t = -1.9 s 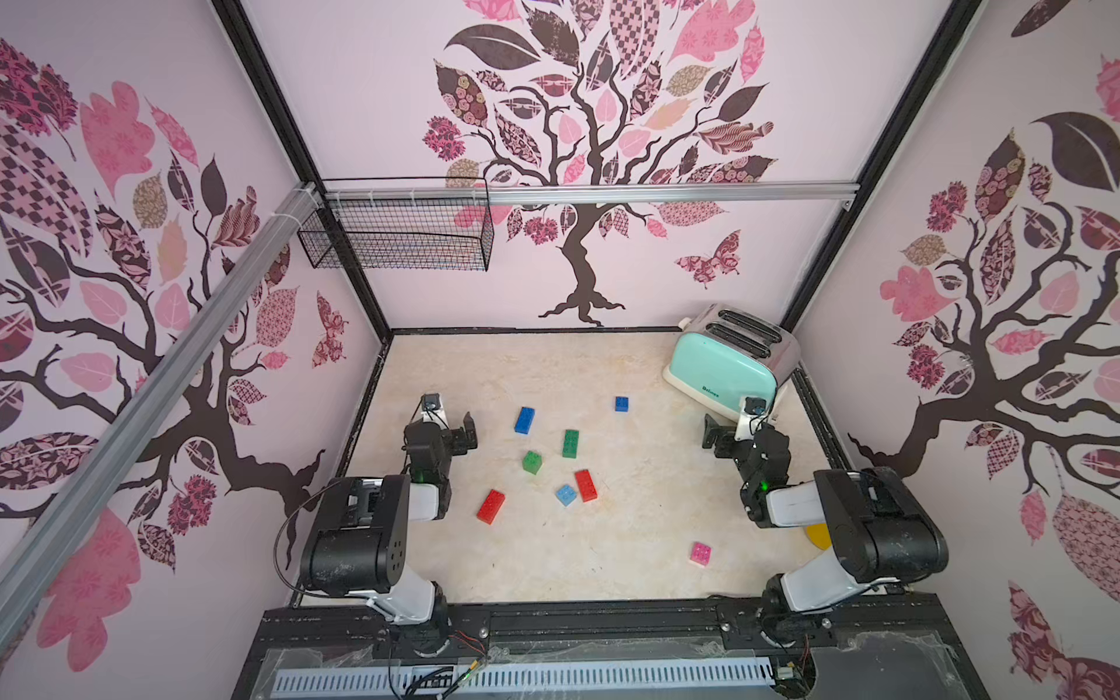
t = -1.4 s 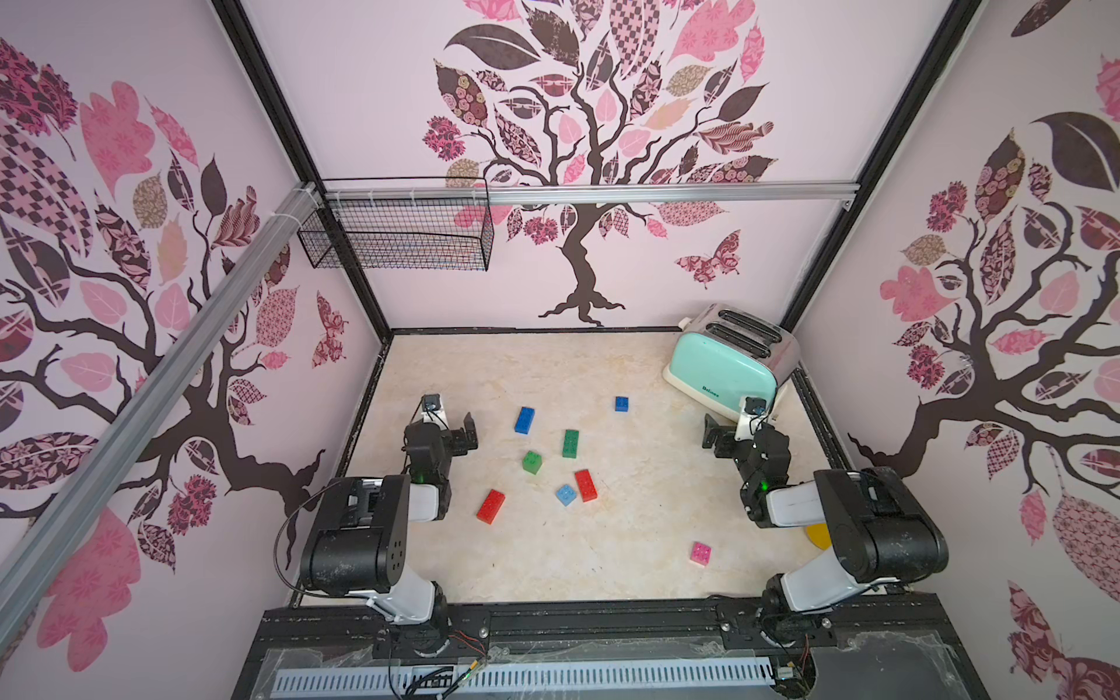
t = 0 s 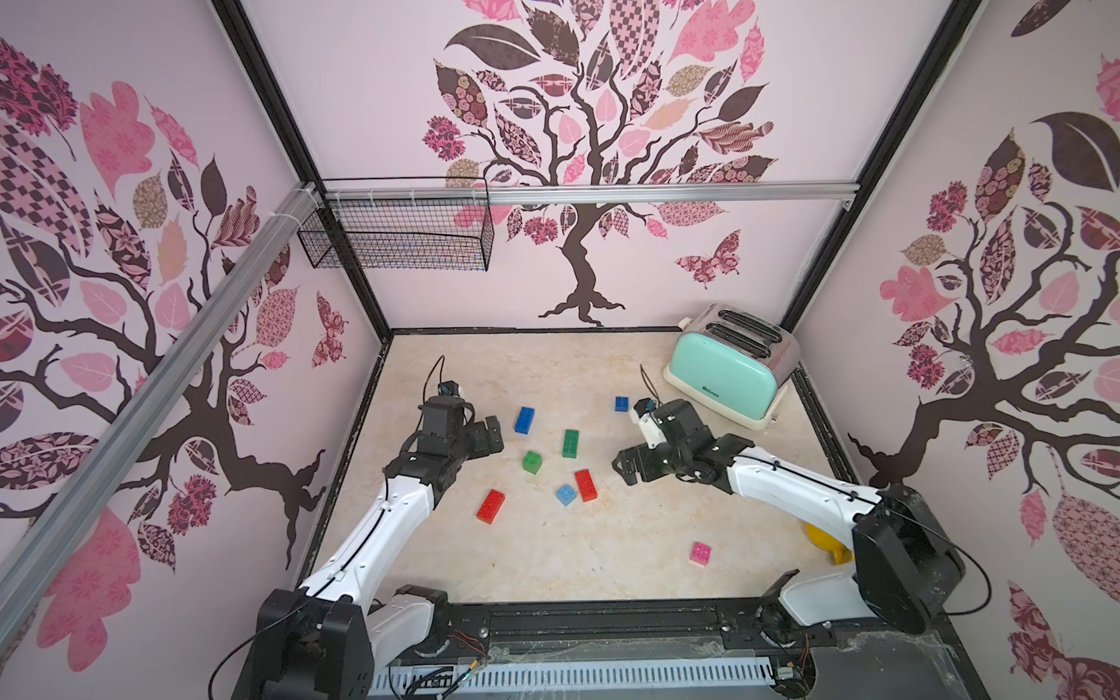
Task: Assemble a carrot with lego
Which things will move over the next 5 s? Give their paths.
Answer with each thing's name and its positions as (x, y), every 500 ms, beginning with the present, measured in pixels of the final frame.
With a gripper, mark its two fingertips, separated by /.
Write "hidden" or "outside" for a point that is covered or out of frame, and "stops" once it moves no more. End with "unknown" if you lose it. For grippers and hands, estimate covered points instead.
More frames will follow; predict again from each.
long red lego brick: (586, 485) (586, 485) (586, 485) (588, 482) (592, 475) (595, 469) hidden hidden (628, 462) stops
robot's left gripper: (457, 434)/(499, 426) (466, 462)/(506, 452) (466, 463)/(505, 452) (465, 465)/(505, 453) (465, 465)/(506, 454) (468, 466)/(508, 456) (468, 466)/(509, 456) (469, 467)/(509, 457) (472, 469)/(512, 459) (480, 470)/(520, 461) (483, 471)/(522, 462)
robot's right gripper: (613, 465)/(648, 453) (589, 494)/(623, 478) (584, 499)/(617, 480) (583, 495)/(618, 475) (608, 476)/(646, 465) (578, 471)/(616, 458) (586, 471)/(613, 461) (613, 465)/(640, 461) (622, 477)/(664, 481) (673, 524)/(708, 540) (689, 541)/(719, 556)

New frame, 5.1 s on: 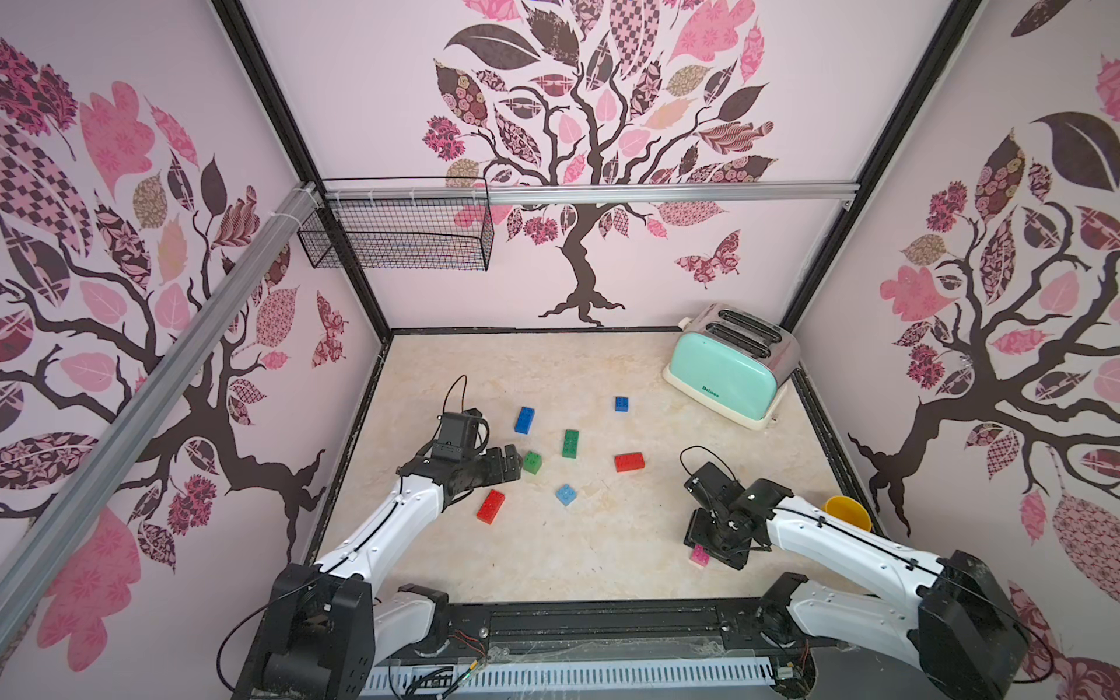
small pink lego brick: (700, 555) (699, 558) (698, 554) hidden hidden hidden (647, 453) stops
robot's right gripper: (690, 542)/(719, 557) (689, 548)/(713, 560) (694, 552)/(709, 559) (666, 490)/(681, 493) (639, 445)/(652, 443) (639, 457)/(651, 455) (640, 459)/(652, 456) (638, 456)/(650, 453) (645, 458)/(657, 456) (644, 457)/(657, 455) (640, 460)/(669, 456)

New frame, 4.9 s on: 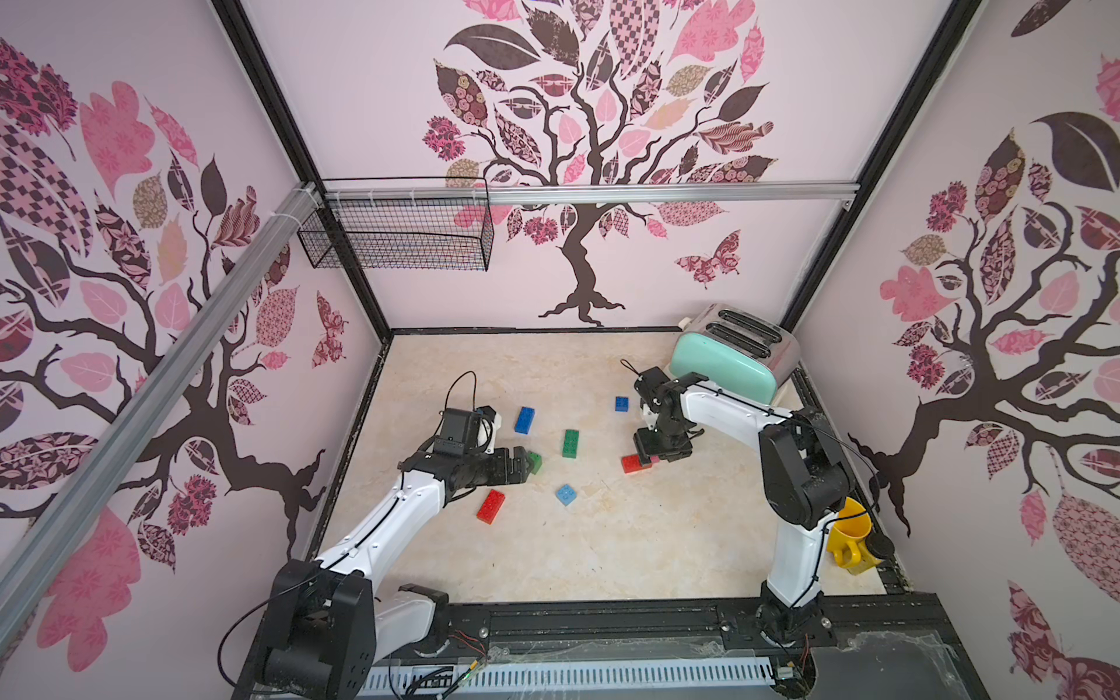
small dark blue lego brick: (621, 404) (621, 404) (621, 404) (621, 404) (621, 404) (621, 404) (626, 410) (640, 441) (633, 467) (628, 462) (626, 461)
robot's right gripper: (642, 463)/(669, 459) (616, 409)/(650, 410) (608, 399)/(635, 402) (613, 398)/(631, 400) (614, 398)/(630, 400) (614, 402)/(629, 404) (619, 406)/(632, 408) (630, 440)/(644, 440) (624, 466)/(638, 464) stops

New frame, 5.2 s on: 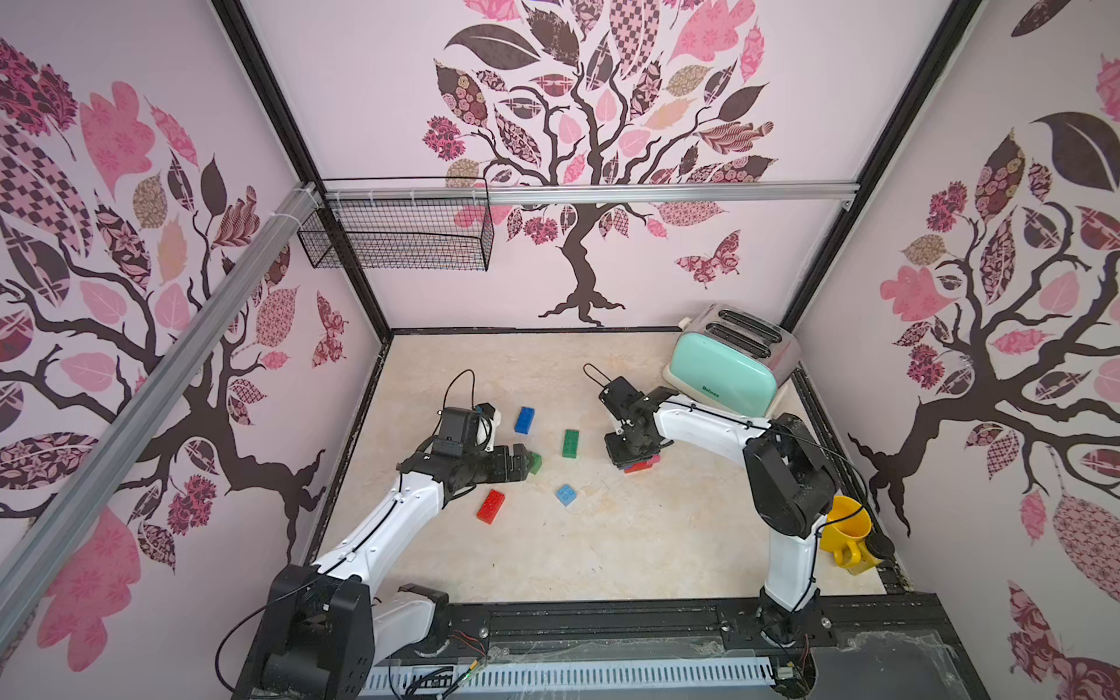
long red lego brick: (637, 464) (637, 464) (641, 466) (642, 466) (641, 466) (641, 466) (641, 466) (641, 466) hidden hidden (663, 464)
small pink lego brick: (653, 455) (653, 455) (656, 457) hidden hidden hidden hidden hidden hidden hidden (679, 457)
robot's right gripper: (615, 462)/(628, 458) (617, 462)/(631, 459) (620, 464)/(633, 460) (621, 464)/(634, 460) (622, 466)/(636, 464) (622, 467)/(636, 465) (621, 467)/(635, 465) (622, 467)/(635, 465) (622, 465)/(636, 462) (620, 462)/(636, 459) (627, 464)/(653, 460)

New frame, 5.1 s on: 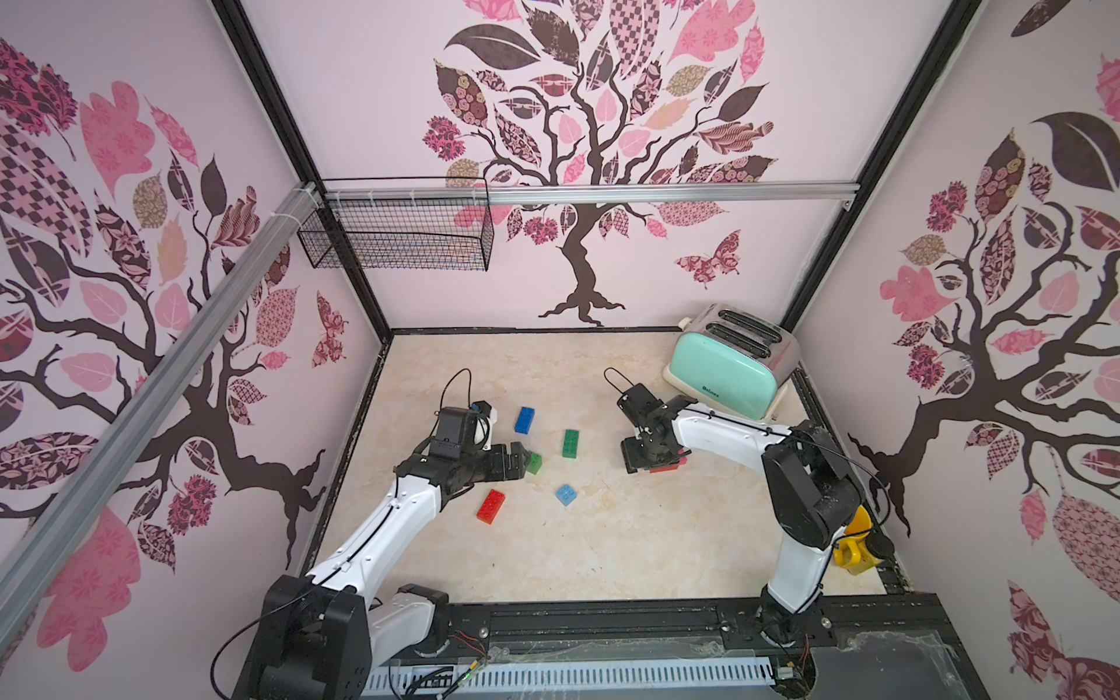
robot's left gripper: (492, 462)/(530, 459) (492, 462)/(530, 459) (492, 462)/(530, 459) (492, 462)/(530, 459) (492, 462)/(530, 459) (492, 462)/(530, 459) (491, 461)/(529, 459) (489, 463)/(528, 459) (493, 470)/(529, 468) (516, 458)/(543, 462) (538, 469)/(550, 471)
robot's right gripper: (630, 466)/(657, 461) (636, 462)/(669, 459) (655, 452)/(674, 450) (666, 464)/(679, 463) (662, 462)/(675, 461) (668, 457)/(681, 457) (667, 445)/(687, 447) (627, 472)/(657, 470) (605, 477)/(635, 474) (606, 477)/(638, 475) (618, 478)/(651, 477)

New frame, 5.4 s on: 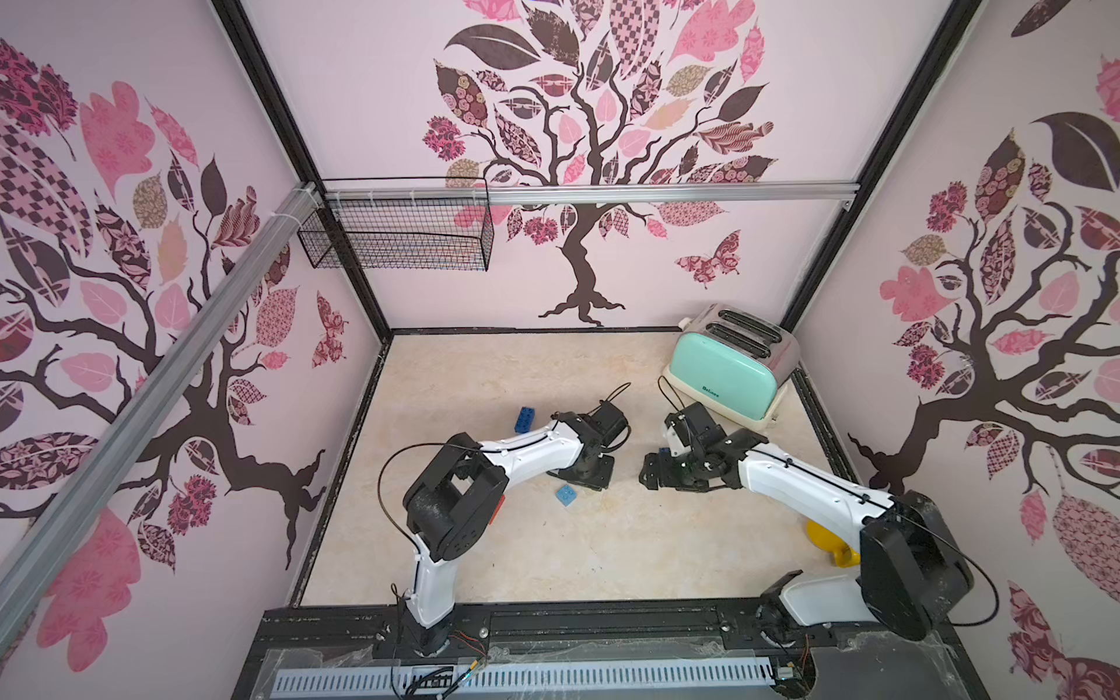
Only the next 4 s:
long red lego brick: (490, 506) (490, 506) (490, 506) (490, 506) (490, 508) (490, 510) (490, 511) (498, 497) (507, 481)
robot's left gripper: (585, 480)/(597, 483) (578, 488)/(605, 491) (504, 489)/(547, 479) (470, 521)/(504, 492) (478, 529)/(502, 496) (479, 523)/(499, 491) (484, 526)/(502, 494) (486, 523)/(501, 497) (513, 478)/(538, 462)
robot's right gripper: (640, 479)/(673, 482) (643, 478)/(679, 482) (628, 463)/(666, 466) (615, 455)/(652, 455) (615, 455)/(652, 454) (615, 456)/(652, 455) (615, 457)/(652, 455) (616, 457)/(653, 456) (626, 470)/(664, 472)

